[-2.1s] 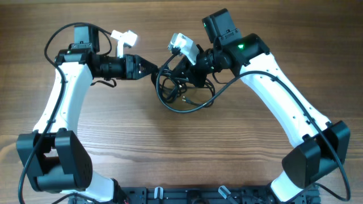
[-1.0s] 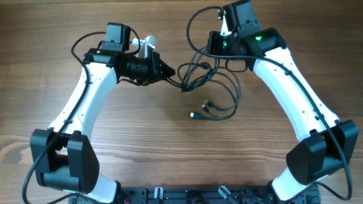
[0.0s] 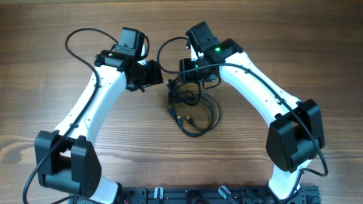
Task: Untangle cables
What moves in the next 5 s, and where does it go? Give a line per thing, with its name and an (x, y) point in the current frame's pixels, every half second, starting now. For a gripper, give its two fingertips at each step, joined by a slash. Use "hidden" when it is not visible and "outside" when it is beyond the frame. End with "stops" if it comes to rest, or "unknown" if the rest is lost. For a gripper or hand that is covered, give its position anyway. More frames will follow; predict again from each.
black cable: (192, 105) (196, 100) (199, 92) (196, 80) (191, 69) (189, 66) (191, 64) (195, 59) (187, 70) (200, 69) (191, 74)
black USB cable: (194, 105) (198, 100) (201, 92) (197, 79) (193, 67) (192, 64) (194, 65) (197, 62) (188, 69) (201, 68) (194, 71)
black USB cable: (195, 108) (199, 103) (202, 95) (199, 82) (194, 70) (192, 66) (194, 67) (197, 64) (188, 72) (200, 74) (192, 76)
robot's left gripper: (145, 82)/(162, 78) (168, 86)/(180, 99) (179, 96)/(180, 98) (176, 95)/(176, 95) (172, 74)/(173, 74) (174, 68)/(174, 68) (170, 77)/(170, 76) (166, 69)/(166, 68) (164, 73)/(164, 73) (181, 60)/(181, 60) (180, 56)/(180, 56)
robot's right gripper: (181, 76)/(197, 76) (204, 66)/(220, 66) (204, 66)/(220, 66) (194, 66)/(209, 64) (175, 54)/(187, 51) (179, 59)/(192, 59) (184, 55)/(184, 55) (201, 48)/(202, 48) (192, 36)/(197, 37) (211, 44)/(221, 45) (191, 59)/(198, 60)

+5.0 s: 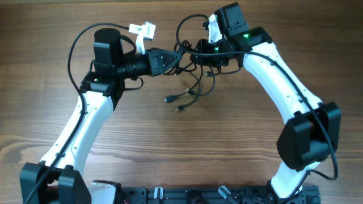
black cable: (191, 74) (192, 71) (186, 60) (185, 59) (176, 62) (168, 65) (173, 65) (181, 64) (186, 66) (185, 64) (216, 56)
black USB cable: (194, 71) (196, 70) (184, 75) (184, 73) (178, 71) (172, 69) (177, 72) (184, 76) (189, 78) (187, 75) (216, 64)
black USB cable: (192, 76) (193, 74) (185, 78) (183, 79) (175, 79) (168, 79) (172, 81) (176, 85) (181, 85) (179, 83) (207, 73)
robot's left gripper: (180, 56)/(180, 56) (177, 61)/(177, 61) (153, 72)/(153, 72) (174, 50)/(174, 50) (155, 22)/(155, 22) (151, 15)/(151, 15) (149, 21)/(149, 21) (138, 53)/(138, 30) (163, 59)/(175, 59) (182, 55)/(193, 56) (152, 59)/(152, 59)
robot's right gripper: (191, 59)/(198, 60) (196, 59)/(197, 59) (220, 27)/(220, 27) (210, 44)/(224, 44) (184, 50)/(196, 45) (177, 57)/(187, 55) (166, 51)/(175, 41) (182, 48)/(182, 48) (194, 49)/(194, 49) (192, 53)/(192, 53) (260, 12)/(261, 12)

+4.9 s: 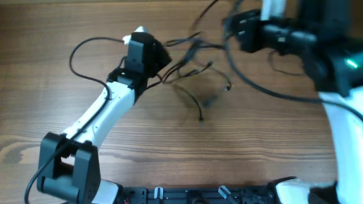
black cable: (193, 56) (241, 69) (181, 93) (173, 106) (174, 109) (169, 96) (157, 77) (141, 68) (127, 66) (147, 82) (146, 84)
black USB cable: (193, 65) (244, 71) (192, 85) (188, 88) (187, 91) (187, 88) (178, 82) (161, 76) stops
black USB cable: (183, 76) (237, 74) (187, 88) (183, 93) (185, 97) (187, 94) (184, 90) (172, 88) stops
robot's left gripper: (166, 52)/(166, 52) (157, 55)/(157, 55) (144, 52)/(144, 52) (157, 89)/(164, 86) (164, 83)/(172, 82) (175, 90)/(175, 90) (132, 27)/(132, 27) (111, 10)/(111, 10) (77, 3)/(77, 2) (122, 57)/(122, 57) (150, 90)/(150, 90)
robot's right gripper: (228, 21)/(228, 21) (224, 25)/(224, 25) (184, 47)/(208, 44) (213, 41)/(237, 40) (211, 41)/(235, 40) (211, 41)/(234, 40) (199, 44)/(218, 39) (175, 58)/(191, 51) (153, 61)/(167, 50) (164, 75)/(183, 72) (171, 75)/(193, 72)

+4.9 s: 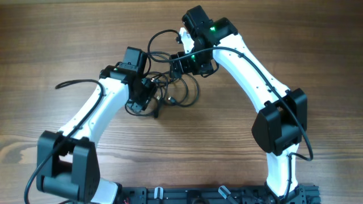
black cable: (152, 86) (130, 78) (134, 79) (145, 66) (199, 61) (229, 78) (236, 81) (238, 79) (241, 77) (296, 54) (333, 42)
robot's left gripper: (147, 103)/(152, 96) (87, 47)/(87, 47) (86, 58)/(86, 58) (101, 53)/(101, 53) (172, 39)/(172, 39) (199, 67)/(214, 46) (173, 49)/(196, 40) (161, 52)/(185, 42) (157, 56)/(181, 46) (158, 44)/(182, 32) (157, 47)/(181, 35)
robot's right gripper: (171, 76)/(193, 73) (158, 80)/(174, 76) (158, 86)/(161, 86) (180, 26)/(181, 25) (210, 44)/(211, 44) (220, 57)/(236, 57) (214, 65)/(232, 63) (216, 71)/(230, 82) (235, 72)/(238, 73) outside outside

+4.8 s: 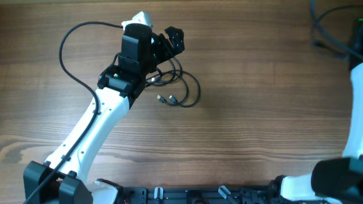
black cable: (337, 37) (327, 49) (323, 54) stops
robot's left gripper: (158, 44)/(181, 32) (157, 46)/(181, 34) (157, 47)/(181, 35) (125, 83)/(144, 68) (156, 89)/(164, 79) (151, 86)/(159, 73) (158, 84)/(162, 74) (156, 90)/(158, 77) (155, 79)/(156, 76) (115, 84)/(121, 54) (91, 93)/(100, 64)
robot's right gripper: outside (361, 27)/outside (332, 33)/(353, 52) (228, 36)/(251, 39) (230, 38)/(253, 41) (231, 40)/(255, 42) (231, 42)/(255, 44) (231, 42)/(255, 44) (231, 40)/(255, 43) (177, 56)/(197, 46) (153, 89)/(161, 76)

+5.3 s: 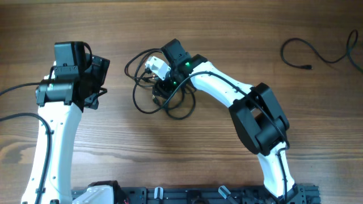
black USB cable: (158, 74) (159, 86) (162, 69) (178, 72) (192, 77) (205, 84) (247, 69) (313, 64) (336, 64) (331, 67) (326, 70)
black USB cable: (171, 94) (159, 111) (160, 92) (173, 90) (181, 88) (181, 84) stops
robot's left gripper: (95, 94)/(103, 65) (95, 94)/(104, 65) (95, 94)/(104, 66) (96, 94)/(104, 65) (95, 94)/(104, 65) (110, 96)/(124, 70) (111, 99)/(126, 74) (111, 99)/(126, 74) (111, 99)/(126, 74) (111, 99)/(126, 74) (112, 95)/(126, 69)
robot's right gripper: (154, 93)/(161, 81) (154, 94)/(155, 94) (147, 57)/(147, 57) (172, 57)/(173, 56) (185, 4)/(185, 4) (204, 42)/(204, 41) (249, 20)/(250, 20) outside (357, 43)/outside (238, 33)/(266, 34) (173, 82)/(191, 69)

